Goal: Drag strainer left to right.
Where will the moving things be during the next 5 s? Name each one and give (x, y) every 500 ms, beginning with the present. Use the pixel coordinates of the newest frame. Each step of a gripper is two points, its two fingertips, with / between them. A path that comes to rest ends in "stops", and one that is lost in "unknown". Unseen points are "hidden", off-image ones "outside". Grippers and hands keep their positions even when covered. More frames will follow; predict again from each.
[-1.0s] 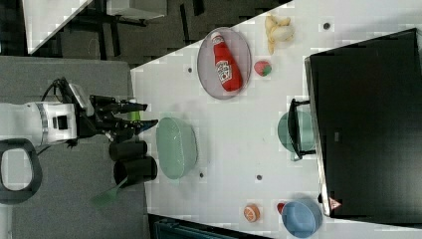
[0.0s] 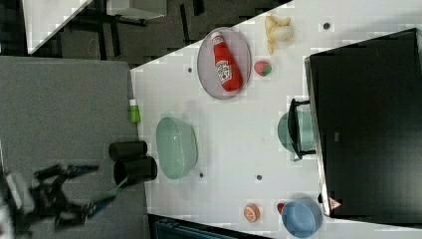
green oval strainer: (177, 148) (177, 148) (177, 148) (177, 148) (179, 147) (181, 147) (187, 147) (198, 147) (208, 148) (225, 144) (247, 142)
black two-finger gripper: (99, 168)/(115, 197) (123, 156)/(134, 183) (147, 144)/(154, 168) (164, 137)/(168, 160) (173, 136)/(177, 159) (182, 135)/(185, 158) (192, 134)/(195, 159) (204, 134)/(206, 160) (215, 133)/(217, 161) (233, 126)/(234, 156) (260, 125)/(261, 156)

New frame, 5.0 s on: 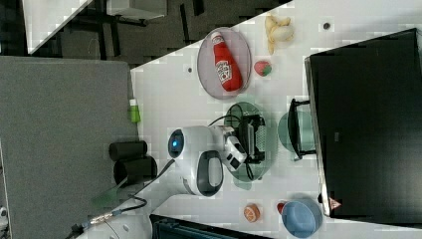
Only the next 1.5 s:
green oval strainer: (249, 142) (255, 142) (259, 141) (259, 141)
black two-finger gripper: (262, 125)/(263, 156) (263, 129)/(265, 159) (261, 136)/(264, 163) (187, 120)/(196, 150)

